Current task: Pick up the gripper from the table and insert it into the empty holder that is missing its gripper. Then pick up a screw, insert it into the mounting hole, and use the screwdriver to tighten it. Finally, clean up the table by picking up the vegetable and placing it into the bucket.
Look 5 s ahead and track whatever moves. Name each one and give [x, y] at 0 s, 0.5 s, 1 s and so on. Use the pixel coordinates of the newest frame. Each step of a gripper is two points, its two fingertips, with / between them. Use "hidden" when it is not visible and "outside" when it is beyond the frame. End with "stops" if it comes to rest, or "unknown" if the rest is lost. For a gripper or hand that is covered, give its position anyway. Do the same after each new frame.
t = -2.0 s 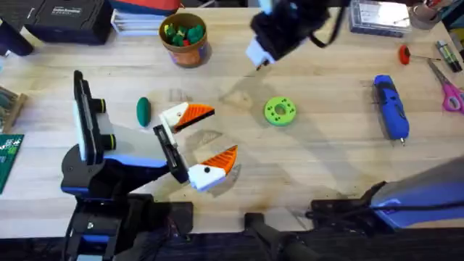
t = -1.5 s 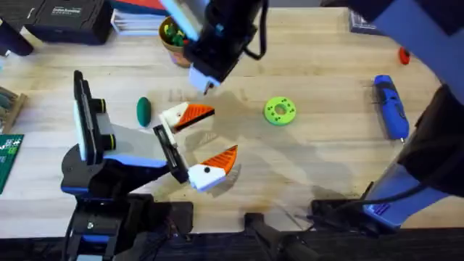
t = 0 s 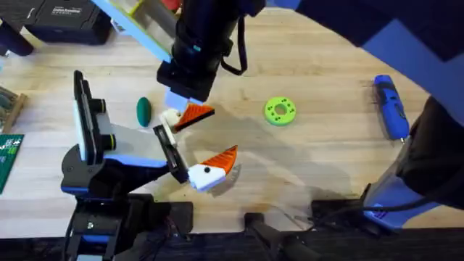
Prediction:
small black screw: [180, 113] [180, 114] [179, 115] hidden hidden hidden hidden [179, 115] [179, 115] [187, 129] [188, 133]
left gripper: [215, 111]/[237, 146] [215, 111]/[237, 146] [215, 111]/[237, 146] [215, 111]/[237, 146] [215, 111]/[237, 146] [215, 111]/[237, 146] [215, 112]/[238, 146] [215, 112]/[238, 146] [215, 112]/[238, 146] [223, 124]/[229, 133] [225, 127]/[226, 129]
right gripper: [179, 109]/[183, 112] [179, 110]/[183, 112] [178, 111]/[182, 113] [178, 112]/[183, 114] [177, 112]/[182, 115] [189, 98]/[193, 105] [211, 74]/[214, 89] [232, 51]/[234, 73] [288, 85]/[273, 110] [291, 108]/[281, 143] [294, 104]/[282, 138]

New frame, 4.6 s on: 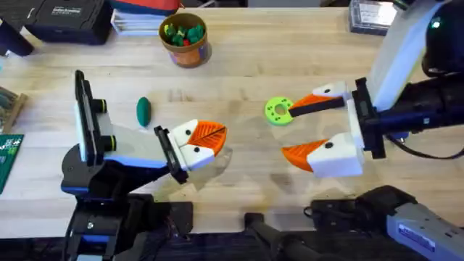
blue electric screwdriver: [392, 108] [392, 108] [392, 108] [392, 108] [392, 108] [391, 108] [389, 107] [400, 93] [431, 54] [356, 37] [287, 31]
right gripper: [289, 112]/[281, 149] [296, 102]/[282, 135] [323, 85]/[300, 107] [378, 71]/[351, 77] [404, 81]/[369, 85] [406, 98]/[373, 96] [397, 97]/[377, 95] [410, 84]/[391, 79] [453, 32]/[437, 25] [371, 11]/[355, 5] [296, 3]/[280, 1]

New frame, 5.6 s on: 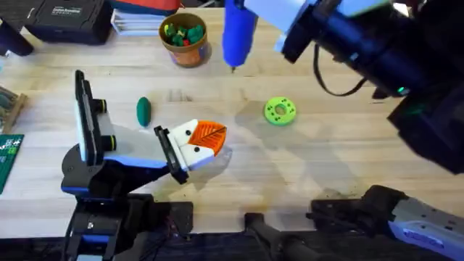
blue electric screwdriver: [240, 20] [203, 39] [171, 55] [164, 59] [161, 64] [161, 67] [161, 70] [164, 65] [176, 40] [182, 43] [175, 54]
right gripper: [246, 0]/[229, 0] [206, 16]/[187, 33] [171, 29]/[151, 60] [164, 38]/[145, 70] [161, 41]/[143, 74] [160, 43]/[143, 76] [160, 45]/[143, 78] [162, 40]/[145, 71] [176, 13]/[155, 40] [182, 15]/[163, 41] [174, 28]/[157, 56]

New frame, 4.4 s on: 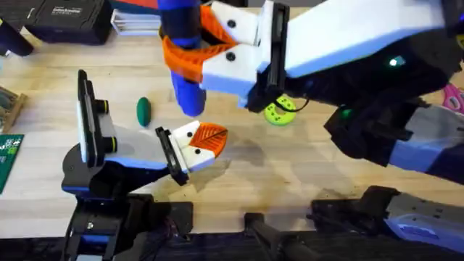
blue electric screwdriver: [183, 41] [176, 51] [169, 62] [164, 69] [164, 70] [164, 70] [164, 70] [218, 46] [272, 21] [301, 40] [324, 70]
right gripper: [183, 12]/[164, 38] [176, 25]/[158, 53] [168, 38]/[153, 69] [164, 46]/[149, 78] [163, 46]/[149, 78] [162, 46]/[148, 78] [162, 46]/[148, 78] [219, 29]/[203, 55] [276, 12]/[257, 31] [301, 31]/[284, 48] [319, 58]/[303, 76]

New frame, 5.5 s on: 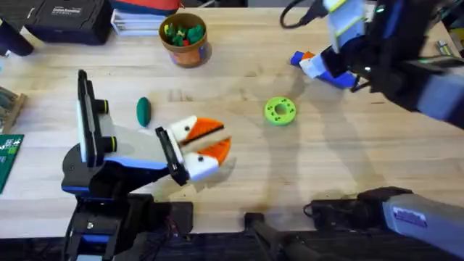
small black screw: [187, 128] [180, 114] hidden hidden hidden hidden hidden hidden hidden hidden hidden
green toy cucumber: [144, 112] [144, 112] [144, 112] [144, 112] [144, 112] [144, 112] [144, 112] [147, 104] [162, 64] [177, 24] [182, 14]
left gripper: [224, 125]/[231, 136] [216, 112]/[238, 146] [167, 93]/[205, 107] [134, 86]/[180, 87] [125, 96]/[167, 95] [129, 102]/[162, 100] [133, 108]/[157, 105] [139, 105]/[156, 101] [154, 67]/[170, 63] [169, 28]/[183, 25] [167, 20]/[191, 13]
right gripper: [335, 38]/[304, 57] [334, 28]/[291, 61] [333, 29]/[290, 61] [332, 31]/[290, 62] [331, 33]/[289, 63] [331, 33]/[289, 63] [331, 33]/[289, 63] [331, 32]/[289, 63] [332, 29]/[290, 60] stops

